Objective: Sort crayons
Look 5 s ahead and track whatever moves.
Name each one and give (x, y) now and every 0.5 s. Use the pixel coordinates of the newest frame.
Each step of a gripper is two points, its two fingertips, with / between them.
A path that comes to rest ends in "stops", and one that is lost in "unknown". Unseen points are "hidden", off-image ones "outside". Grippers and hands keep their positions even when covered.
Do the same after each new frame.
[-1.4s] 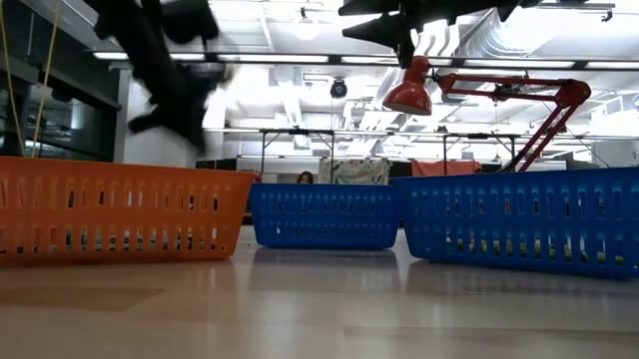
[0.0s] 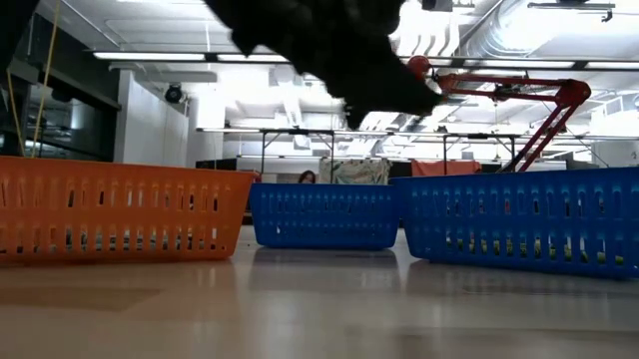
robot's left gripper: (438, 106)/(438, 106) (482, 109)/(483, 109) (407, 118)/(405, 107) (315, 26)/(316, 8) (277, 13)/outside (276, 18)/(279, 1) (276, 18)/(279, 1) (275, 24)/(278, 7) stops
robot's right gripper: outside outside outside outside outside (417, 106)/(427, 116) (503, 211)/(513, 210) (493, 221)/(504, 220) (492, 233)/(503, 230) (494, 241)/(504, 238) (498, 238)/(499, 237)

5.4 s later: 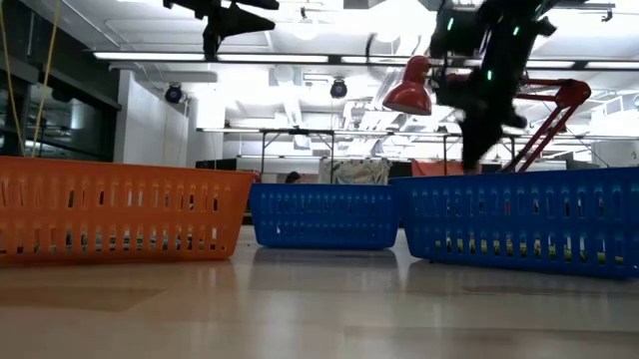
yellow crayon: (470, 168) hidden hidden (509, 33) (516, 138) (516, 171) hidden hidden hidden hidden hidden
robot's left gripper: (274, 26)/(278, 10) (274, 26)/(278, 9) (274, 25)/(278, 8) (274, 26)/(278, 9) (274, 27)/(278, 10) (274, 27)/(278, 10) (274, 27)/(278, 10) (274, 26)/(278, 9) (276, 22)/(279, 4) (231, 96)/(241, 87) (168, 195)/(184, 193)
robot's right gripper: (465, 167)/(465, 167) (364, 2)/(364, 2) outside (486, 39)/(485, 40) (562, 170)/(562, 171) (552, 179)/(552, 180) (539, 160)/(533, 180) (385, 68)/(389, 89) outside/(336, 4) outside/(336, 7) (336, 5)/(339, 28)

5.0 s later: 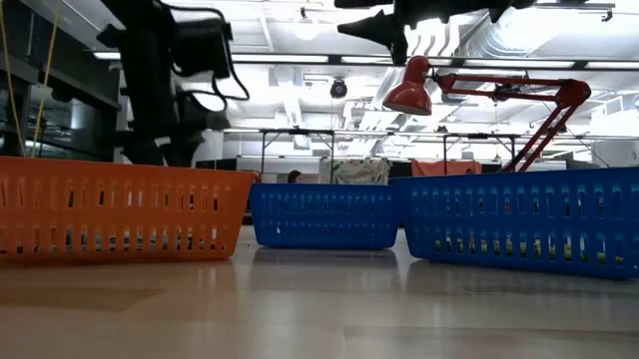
robot's left gripper: (168, 195)/(184, 193) (169, 230)/(186, 231) (171, 237)/(173, 237) (177, 160)/(178, 160) (264, 11)/(264, 11) (270, 4)/(270, 3) (274, 9)/(274, 8) (309, 8)/(309, 7) (316, 1)/(316, 0) (318, 4)/(318, 3) (314, 10)/(314, 8)
robot's right gripper: (336, 5)/(339, 28) (336, 6)/(339, 29) (336, 7)/(339, 29) (337, 9)/(340, 31) (336, 2)/(338, 26) (336, 0)/(338, 24) outside/(332, 6) outside outside outside outside

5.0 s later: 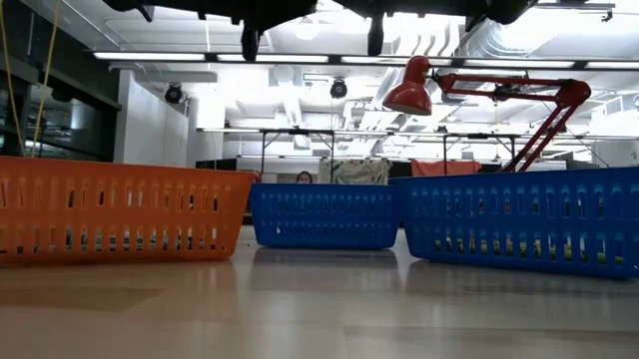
robot's left gripper: (314, 10)/(314, 8) (248, 40)/(251, 29) (247, 54)/(250, 44) (248, 57)/(252, 47) (248, 57)/(252, 47) (253, 49)/(256, 38) (262, 23)/(265, 10) stops
robot's right gripper: outside (362, 27)/(362, 28) (511, 101)/(511, 102) (515, 124)/(514, 127) (507, 126)/(503, 153) (408, 40)/(408, 68) (371, 13)/(375, 32) (422, 137)/(434, 146) (475, 228)/(488, 228) (504, 212)/(514, 210) (520, 220)/(529, 218)

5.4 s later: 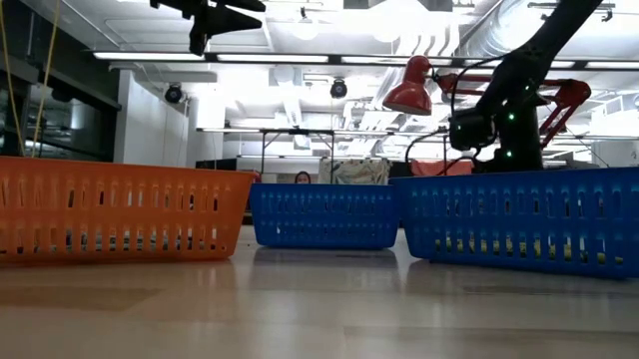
yellow crayon: hidden hidden hidden hidden hidden hidden hidden (373, 40) (377, 6) (508, 55) (534, 160)
robot's left gripper: (262, 25)/(265, 12) (262, 25)/(265, 12) (261, 25)/(265, 12) (261, 25)/(265, 12) (261, 26)/(265, 12) (261, 25)/(265, 12) (261, 25)/(265, 12) (268, 19)/(270, 6) (280, 14)/outside stops
robot's right gripper: (526, 231)/(534, 228) (527, 236)/(533, 232) (519, 227)/(523, 225) (510, 232)/(515, 230) (512, 236)/(516, 235) (522, 227)/(523, 227) (489, 192)/(489, 192) (366, 29)/(366, 29) (357, 4)/(357, 5) (546, 66)/(546, 67) (562, 182)/(562, 187)

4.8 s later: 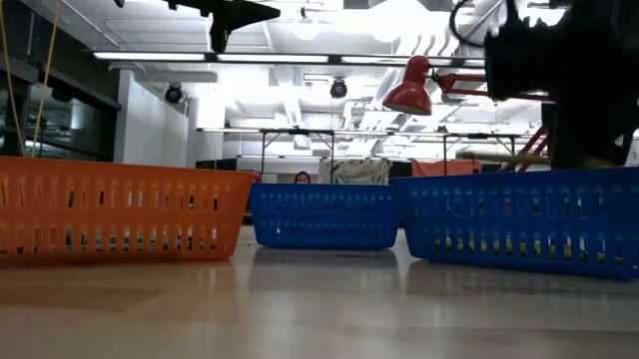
yellow crayon: hidden hidden hidden hidden hidden hidden hidden hidden (389, 73) (366, 27) (404, 39)
robot's left gripper: (280, 13)/outside (280, 14)/(281, 0) (279, 15)/(281, 1) (280, 16)/(282, 2) (280, 19)/(282, 6) (280, 20)/(281, 6) (279, 20)/(281, 6) outside (270, 5)/outside stops
robot's right gripper: (560, 175)/(560, 175) (550, 115)/(538, 151) (359, 15)/(365, 37) (353, 13)/(361, 32) (467, 165)/(477, 169) (522, 221)/(540, 219) (537, 242)/(545, 240) (528, 206)/(529, 206) (378, 69)/(378, 69) (352, 28)/(352, 28) (477, 68)/(477, 68)

